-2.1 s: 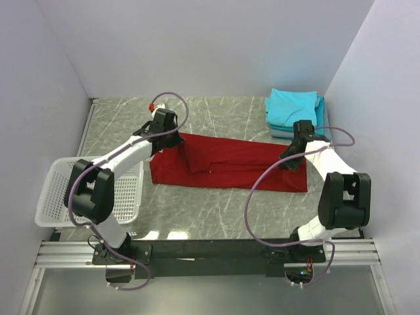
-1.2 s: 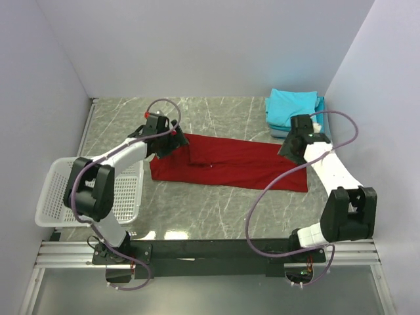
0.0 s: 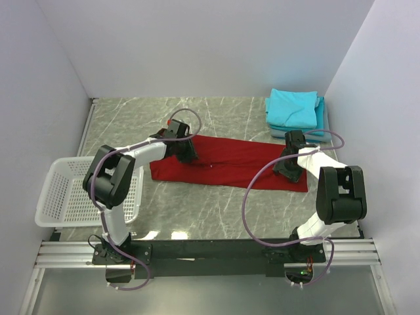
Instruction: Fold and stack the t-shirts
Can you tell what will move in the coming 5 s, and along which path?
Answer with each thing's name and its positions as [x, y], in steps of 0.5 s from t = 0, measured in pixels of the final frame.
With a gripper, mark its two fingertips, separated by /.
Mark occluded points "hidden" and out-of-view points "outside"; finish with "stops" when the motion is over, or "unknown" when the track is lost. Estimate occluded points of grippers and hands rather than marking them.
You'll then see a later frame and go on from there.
robot's left gripper: [194, 160]/[198, 158] [202, 148]/[202, 148] [208, 149]/[209, 149] [208, 146]/[216, 149] [193, 136]/[212, 139] [195, 162]/[213, 161] [200, 149]/[218, 148] [207, 143]/[224, 144] [196, 134]/[214, 134] [186, 149]/[202, 145] [205, 120]/[218, 115]
robot's right gripper: [277, 175]/[288, 181] [277, 175]/[288, 181] [277, 175]/[288, 181] [277, 175]/[288, 180] [277, 175]/[288, 180] [277, 175]/[288, 180] [277, 175]/[288, 180] [278, 175]/[289, 181] [280, 163]/[291, 169] [274, 155]/[284, 161] [259, 175]/[270, 180]

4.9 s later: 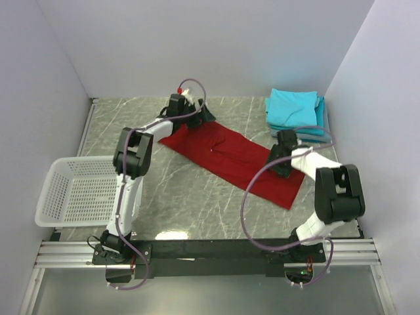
red t-shirt: [234, 158] [208, 169] [209, 169] [209, 169] [209, 169] [209, 169] [209, 169] [209, 169] [208, 169] [208, 167] [207, 151]
robot's left gripper: [202, 124]/[215, 120] [219, 115]/[230, 110] [221, 114]/[233, 110] [202, 102]/[216, 102] [181, 209]/[198, 204] [179, 229]/[195, 223] [183, 229]/[189, 226] [187, 229]/[187, 229] [184, 231]/[184, 231] [187, 223]/[187, 223] [187, 183]/[187, 183]
robot's right gripper: [265, 170]/[276, 176] [203, 213]/[215, 212] [207, 220]/[219, 218] [237, 179]/[255, 184] [240, 196]/[257, 201] [231, 216]/[248, 220] [231, 219]/[248, 223] [230, 223]/[242, 227] [238, 230]/[239, 231] [237, 219]/[237, 219] [234, 175]/[234, 175]

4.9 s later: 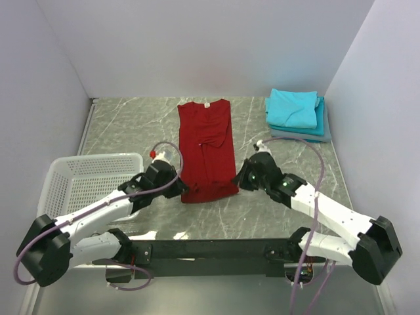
red t-shirt: [207, 152] [207, 146] [207, 144] [207, 144] [207, 144] [207, 144] [207, 144] [206, 145] [206, 165] [208, 178] [209, 171]
robot's left gripper: [188, 188]/[188, 188] [184, 159]/[184, 159] [186, 150]/[186, 150] [178, 153]/[191, 146] [174, 155]/[190, 147] [176, 186]/[189, 180] [181, 183]/[182, 182] [182, 182]/[182, 182] [177, 205]/[177, 205] [177, 222]/[177, 222] [177, 197]/[177, 197]
robot's right gripper: [233, 180]/[233, 180] [233, 154]/[233, 154] [230, 146]/[230, 146] [221, 140]/[235, 145] [228, 149]/[243, 152] [229, 172]/[243, 176] [230, 177]/[239, 180] [230, 182]/[230, 182] [232, 205]/[232, 205] [233, 224]/[233, 224] [237, 199]/[237, 199]

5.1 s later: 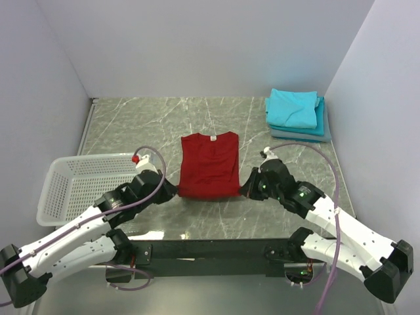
red t-shirt: [209, 167] [209, 159] [210, 156] [209, 151] [210, 149] [211, 148] [211, 149] [209, 154] [208, 161] [209, 167] [209, 168]
robot's left gripper: [177, 188]/[177, 188] [174, 155]/[174, 155] [175, 135]/[175, 135] [177, 127]/[177, 127] [179, 126]/[179, 126] [173, 124]/[188, 117] [193, 149]/[207, 145] [191, 169]/[203, 165] [183, 191]/[197, 187] [159, 162]/[177, 154] [151, 169]/[169, 160]
robot's right gripper: [240, 191]/[240, 191] [242, 161]/[242, 161] [241, 143]/[241, 143] [239, 132]/[239, 132] [235, 130]/[235, 130] [236, 122]/[249, 129] [217, 138]/[230, 144] [214, 152]/[228, 157] [219, 172]/[234, 175] [230, 162]/[247, 165] [223, 167]/[239, 169]

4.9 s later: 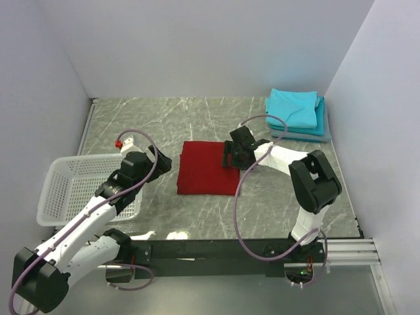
red t-shirt: [209, 168] [209, 168] [216, 159] [232, 137] [251, 116] [261, 103] [262, 96] [267, 90] [274, 87] [285, 87] [287, 95]
robot's left gripper: [151, 169]/[170, 160] [151, 170]/[170, 160] [147, 171]/[166, 160] [142, 171]/[161, 160] [140, 170]/[160, 159] [141, 168]/[161, 157] [141, 167]/[161, 156] [142, 166]/[162, 155] [143, 166]/[163, 155] [146, 169]/[166, 159] [147, 169]/[167, 159]
robot's right gripper: [224, 166]/[240, 168] [227, 166]/[229, 166] [234, 149]/[234, 149] [244, 121]/[244, 121] [262, 101]/[262, 101] [269, 88]/[269, 88] [271, 82]/[271, 82] [278, 76]/[278, 76] [286, 74]/[286, 74] [298, 74]/[298, 74] [302, 86]/[302, 86]

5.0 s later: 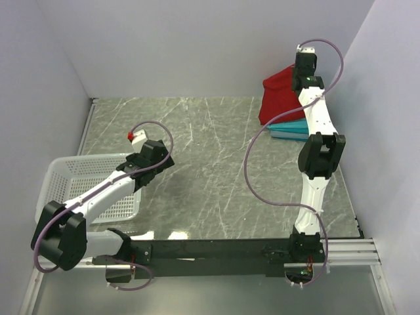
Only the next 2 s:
red t-shirt: [287, 96] [289, 100] [290, 105] stops
robot's left gripper: [147, 169]/[167, 159] [148, 169]/[168, 159] [148, 169]/[168, 159] [146, 162]/[166, 151] [143, 161]/[162, 150]
robot's right gripper: [303, 87]/[303, 87] [311, 94]/[311, 94] [308, 96]/[326, 97] [300, 96]/[320, 99] [288, 123]/[309, 131]

